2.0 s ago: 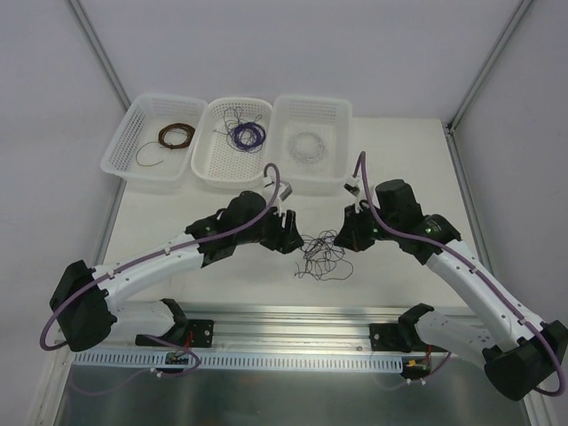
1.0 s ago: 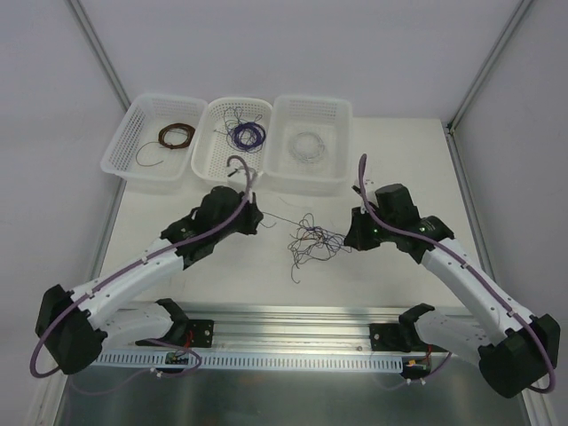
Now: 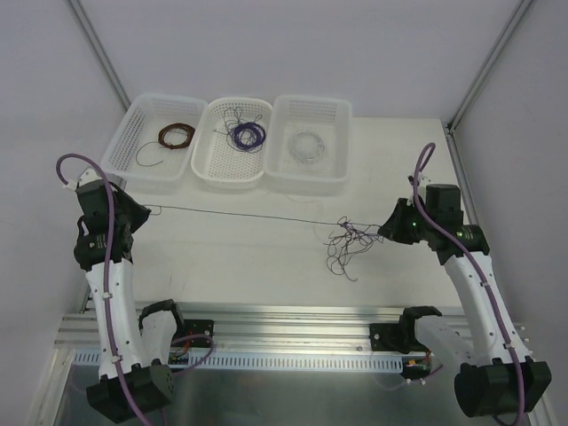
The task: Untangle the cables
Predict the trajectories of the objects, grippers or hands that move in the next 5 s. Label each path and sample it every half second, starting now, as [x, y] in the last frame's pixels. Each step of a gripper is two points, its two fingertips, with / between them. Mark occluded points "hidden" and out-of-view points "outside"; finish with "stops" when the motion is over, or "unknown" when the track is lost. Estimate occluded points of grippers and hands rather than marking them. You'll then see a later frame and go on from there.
thin purple cable: [275, 224] [250, 241] [264, 245] [264, 245] [264, 245] [264, 246] [264, 248] [264, 248] [262, 241] [268, 230] [269, 231]
thin purple cable: [348, 244] [290, 243] [290, 241] [290, 241] [290, 241] [290, 241] [290, 244] [290, 244] [295, 240] [333, 239] [369, 238]
thin brown cable: [350, 245] [298, 248] [297, 246] [297, 246] [297, 246] [297, 246] [297, 248] [297, 248] [303, 245] [345, 241] [384, 234]
thin brown cable: [349, 252] [310, 259] [309, 259] [309, 259] [309, 259] [309, 260] [310, 261] [309, 262] [315, 261] [357, 257] [396, 249]
thin white cable: [358, 239] [312, 230] [311, 231] [311, 231] [311, 231] [310, 231] [310, 232] [307, 234] [310, 235] [343, 234] [370, 229]
robot's left gripper: [143, 208]/[143, 207] [166, 234]/[169, 232] [207, 240]/[230, 233] [261, 206]/[281, 210] [277, 207]/[285, 212] [282, 212]/[290, 218] [288, 223]/[294, 226] [282, 229]/[282, 229] [268, 208]/[268, 208] [186, 192]/[186, 191] [156, 208]/[157, 208]
robot's right gripper: [380, 231]/[380, 231] [352, 245]/[365, 245] [327, 252]/[341, 250] [316, 240]/[334, 239] [312, 243]/[329, 242] [308, 244]/[325, 243] [305, 246]/[322, 245] [297, 244]/[315, 245] [309, 245]/[310, 245] [367, 236]/[367, 236] [399, 217]/[399, 217]

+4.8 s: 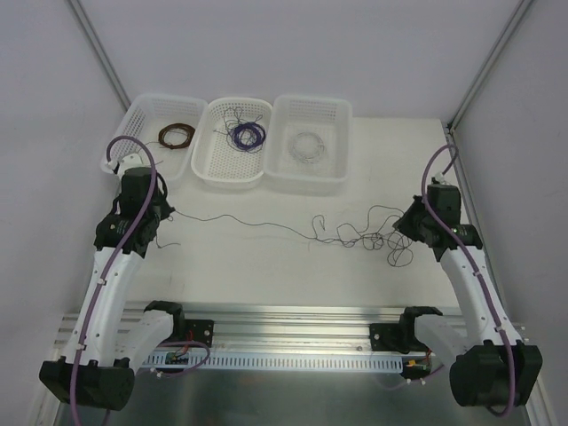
thin purple cable: [270, 229] [266, 236] [242, 222] [224, 199] [272, 253] [271, 255] [270, 254] [270, 253] [264, 241] [200, 200] [189, 126]
thin purple cable: [370, 235] [366, 242] [366, 247] [364, 246] [344, 250] [340, 253] [337, 254] [335, 254] [334, 251] [323, 256] [323, 256]
thin brown cable: [385, 233] [383, 237] [384, 242] [380, 245] [359, 249] [355, 250] [351, 252] [350, 252] stops
thin brown cable: [397, 248] [394, 252] [397, 258] [392, 260] [372, 264] [368, 266] [365, 268] [363, 269] [362, 271] stops
thin white cable: [373, 228] [366, 231] [365, 234] [361, 234] [335, 236] [331, 236] [329, 236] [328, 236] [325, 236] [309, 239] [309, 239]
robot's left gripper: [159, 204]/[160, 204] [148, 206]/[149, 205] [93, 152]/[93, 151] [91, 117]/[92, 116] [185, 217]/[194, 214] [231, 230]/[256, 237] [268, 235]/[283, 248] [279, 238]/[285, 245] [259, 227]/[259, 227] [179, 189]/[179, 188] [166, 92]/[167, 92]
robot's right gripper: [395, 225]/[395, 225] [397, 229]/[397, 229] [402, 239]/[402, 239] [394, 242]/[395, 242] [366, 242]/[367, 242] [358, 246]/[359, 246] [353, 248]/[354, 248] [351, 248]/[352, 248] [356, 251]/[356, 251] [358, 255]/[358, 255] [353, 252]/[361, 253]

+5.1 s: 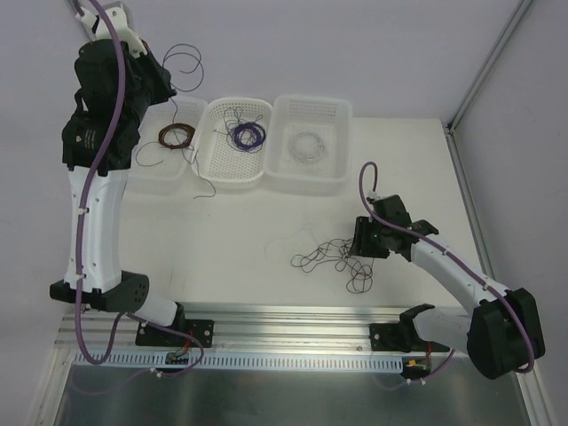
thin purple cable: [186, 111] [214, 114] [231, 139] [232, 155] stops
thin purple cable: [323, 256] [323, 256] [323, 256] [323, 256] [323, 256] [323, 256] [286, 244] [238, 227] [200, 221] [218, 190] [220, 119]
thin brown cable: [347, 256] [347, 256] [347, 256] [347, 256] [347, 256] [347, 256] [347, 251] [346, 244] [350, 242] stops
thin brown cable: [359, 274] [359, 274] [359, 274] [359, 274] [359, 274] [359, 274] [363, 270] [369, 264] [372, 260] stops
thin white cable: [309, 239] [309, 239] [309, 239] [309, 239] [309, 239] [309, 239] [313, 244] [318, 250] [322, 254] stops
robot's left gripper: [167, 72]/[168, 72] [199, 60]/[200, 60] [220, 140]/[228, 140] [222, 150]/[254, 151] [272, 240]/[298, 248] [294, 261]/[305, 264] [298, 258]/[298, 259] [258, 227]/[259, 227] [176, 216]/[177, 216] [196, 195]/[197, 195] [207, 128]/[207, 128]
robot's right gripper: [350, 252]/[362, 254] [343, 252]/[364, 254] [342, 254]/[363, 256] [346, 248]/[368, 249] [351, 253]/[372, 255] [348, 256]/[369, 259] [346, 259]/[359, 260] [364, 258]/[364, 258] [377, 253]/[378, 253] [360, 247]/[378, 250] [354, 245]/[382, 247]

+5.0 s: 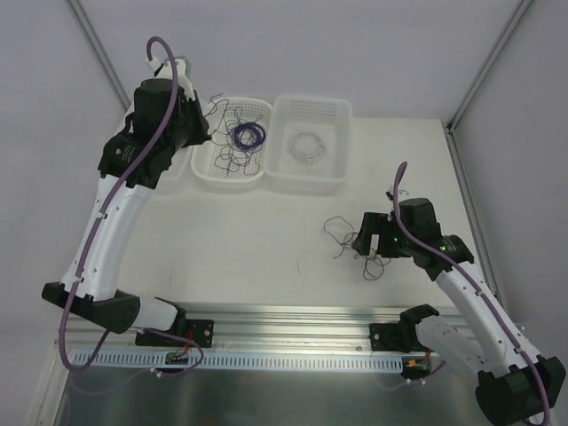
thin purple cable: [220, 119] [226, 120] [233, 156] [234, 162] stops
thin brown cable: [351, 241] [351, 241] [351, 241] [351, 241] [316, 236] [314, 235] [316, 238] [316, 237] [311, 236] [306, 240] [311, 235]
thin brown cable: [372, 260] [372, 260] [372, 260] [372, 260] [332, 258] [326, 256] [326, 256] [326, 255] [326, 253] [320, 256] [317, 254]
thin white cable: [323, 254] [323, 254] [323, 254] [323, 254] [303, 251] [296, 249] [296, 249] [295, 250] [294, 253] [292, 259] [293, 263]
robot's left gripper: [207, 123]/[207, 123] [213, 95]/[214, 95] [204, 159]/[230, 159] [210, 192]/[241, 190] [225, 253]/[252, 252] [245, 255]/[273, 255] [300, 227]/[322, 235] [318, 238]/[319, 238] [322, 226]/[323, 226] [315, 235]/[316, 235] [316, 234]/[317, 234]
robot's right gripper: [354, 245]/[381, 247] [352, 246]/[380, 246] [352, 249]/[380, 249] [357, 244]/[386, 247] [303, 265]/[324, 260] [323, 242]/[341, 240] [349, 245]/[365, 247] [346, 244]/[361, 248] [329, 239]/[339, 245] [329, 229]/[338, 233] [329, 237]/[330, 238]

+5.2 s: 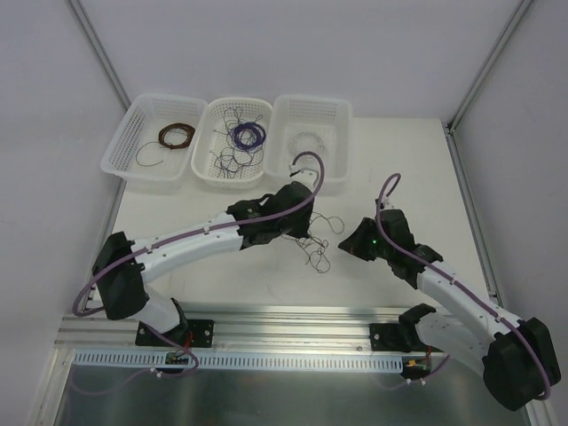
thin brown cable: [312, 233] [251, 210] [133, 197] [160, 198] [165, 172] [148, 133] [149, 134] [153, 144] [155, 151] stops
thin brown cable: [316, 254] [342, 244] [360, 241] [359, 251] [358, 255] [357, 256] [357, 256] [357, 256] [358, 256] [356, 256] [339, 260]
thin white cable: [293, 264] [321, 260] [340, 261] [342, 271] [341, 275] [340, 276] [339, 276] [339, 276] [338, 276] [337, 277] [330, 287]
robot's left gripper: [307, 223]/[308, 223] [213, 192]/[213, 192] [144, 193]/[144, 193] [162, 190]/[162, 190] [152, 132]/[152, 132] [130, 87]/[130, 87] [133, 109]/[134, 109] [127, 144]/[155, 128] [218, 205]/[246, 201] [274, 247]/[300, 262] [297, 241]/[317, 263]
robot's right gripper: [340, 245]/[340, 245] [379, 251]/[379, 251] [390, 231]/[390, 231] [365, 245]/[376, 249] [350, 252]/[376, 255] [344, 255]/[368, 256] [340, 257]/[364, 257] [352, 254]/[380, 255] [363, 248]/[385, 251] [378, 258]/[382, 260] [348, 247]/[348, 247]

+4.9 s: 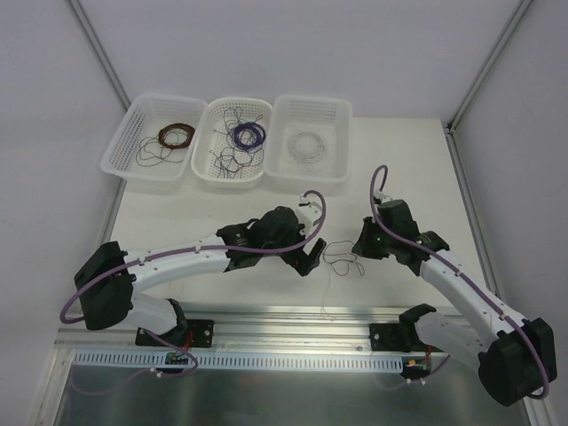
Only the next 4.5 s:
thin brown cable: [343, 258] [333, 263] [326, 266] [311, 257] [236, 216] [178, 207] [146, 139] [143, 145] [158, 162] [158, 162]
thin white cable: [331, 284] [329, 285] [328, 284] [328, 284] [332, 283] [335, 279] [336, 272] [335, 272] [335, 268] [339, 240]
robot's left gripper: [298, 241]/[319, 263] [301, 250]/[318, 268] [319, 260]/[327, 269] [316, 254]/[317, 254] [214, 191]/[215, 191] [169, 160]/[170, 160] [125, 90]/[126, 90] [130, 109]/[133, 108] [139, 151]/[168, 136] [209, 206]/[237, 203]
robot's right gripper: [354, 250]/[354, 250] [333, 246]/[333, 246] [331, 246]/[331, 246] [340, 250]/[340, 250] [367, 248]/[367, 248] [367, 240]/[367, 240] [361, 242]/[361, 242] [358, 244]/[358, 244] [355, 244]/[355, 244] [349, 217]/[349, 217]

